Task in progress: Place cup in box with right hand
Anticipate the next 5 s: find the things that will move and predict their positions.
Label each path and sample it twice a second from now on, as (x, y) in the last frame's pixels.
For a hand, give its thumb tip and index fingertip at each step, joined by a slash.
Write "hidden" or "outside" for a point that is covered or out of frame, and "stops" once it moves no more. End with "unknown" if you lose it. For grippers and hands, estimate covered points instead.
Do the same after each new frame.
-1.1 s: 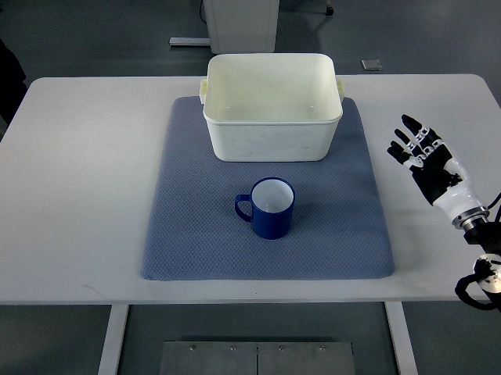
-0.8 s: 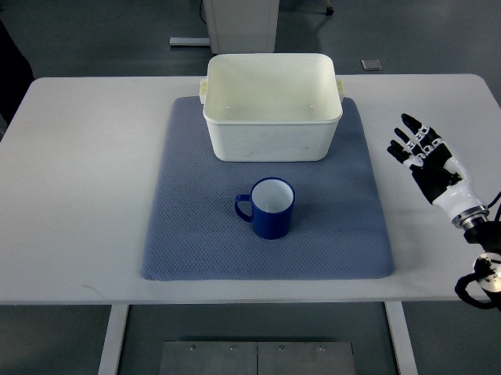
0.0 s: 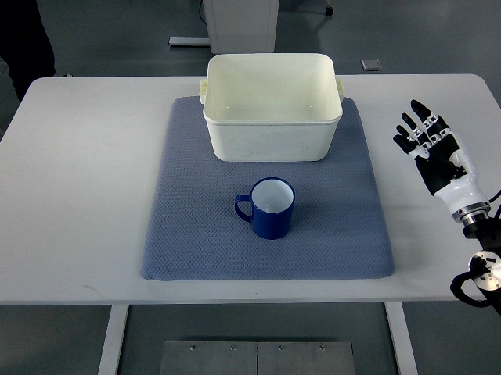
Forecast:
black and white robot hand: (402, 144)/(413, 102) (401, 151)/(403, 110) (408, 150)/(413, 110) (410, 171)/(403, 117) (363, 200)/(354, 141) (312, 206)/(312, 148) (284, 208)/(288, 151) (270, 212)/(276, 155) (264, 218)/(273, 161) (261, 221)/(272, 172) (259, 220)/(272, 180)

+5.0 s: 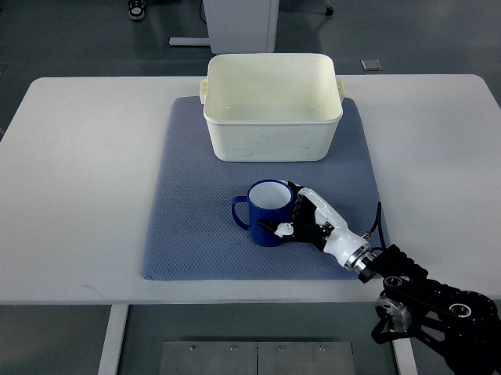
blue mug: (268, 213) (279, 167) (291, 121) (303, 75) (266, 63) (250, 69) (255, 80) (258, 96) (262, 126) stops
black and white robot hand: (258, 223)/(272, 183) (269, 178)/(284, 133) (280, 133)/(297, 84) (291, 88)/(309, 34) (252, 72)/(272, 25) (234, 74)/(255, 34) (238, 85)/(259, 48) (241, 96)/(251, 54) (244, 97)/(254, 50) (288, 82)/(297, 35) (358, 89)/(373, 49)

